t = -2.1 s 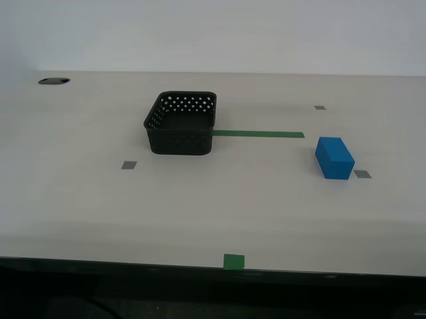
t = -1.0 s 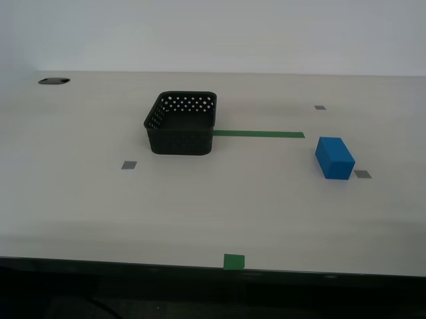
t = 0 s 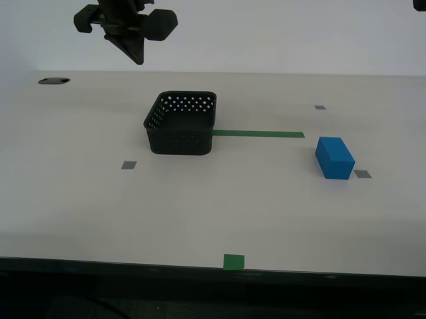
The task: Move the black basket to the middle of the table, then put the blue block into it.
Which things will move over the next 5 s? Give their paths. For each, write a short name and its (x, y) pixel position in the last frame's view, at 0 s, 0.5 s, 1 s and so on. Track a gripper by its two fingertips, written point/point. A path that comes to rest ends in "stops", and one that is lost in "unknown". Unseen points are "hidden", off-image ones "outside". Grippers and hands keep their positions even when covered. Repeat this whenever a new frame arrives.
black perforated basket: (181, 124) (181, 124) (181, 124) (181, 124) (182, 126) (212, 130) (232, 114) (250, 102) (250, 113) (246, 129) (245, 132)
robot's left gripper: (144, 65)/(144, 65) (148, 80)/(152, 81) (151, 103)/(166, 105) (149, 120)/(163, 123) (159, 133)/(159, 133) (187, 130)/(188, 130) (206, 114)/(206, 114) (223, 102)/(223, 102) (217, 110)/(224, 112) (208, 76)/(218, 78) (158, 50)/(166, 52)
robot's right gripper: outside outside outside outside outside outside outside outside outside (403, 76)/(403, 76) (339, 110)/(339, 110)

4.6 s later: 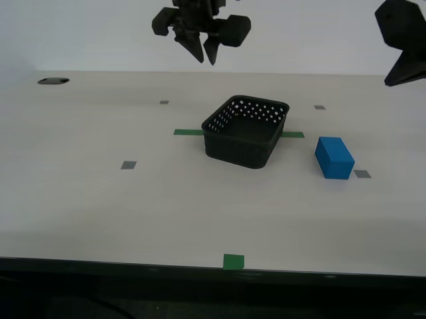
blue block: (335, 158) (335, 158) (335, 158) (335, 158) (335, 158) (333, 153) (325, 127) (317, 101) (295, 76) (258, 60) (256, 65)
robot's left gripper: (205, 65)/(214, 66) (154, 49)/(162, 51) (151, 50)/(160, 51) (151, 50)/(159, 52) (151, 49)/(159, 51) (153, 47)/(161, 49) (153, 47)/(161, 48) (154, 45)/(162, 47) stops
robot's right gripper: (388, 83)/(388, 83) (339, 104)/(339, 104) (334, 126)/(334, 126) (330, 141)/(331, 141) (336, 140)/(344, 141) (317, 156)/(354, 156) (324, 164)/(342, 164) (316, 129)/(333, 130) (282, 71)/(298, 73) (243, 68)/(258, 72) (243, 69)/(258, 73)

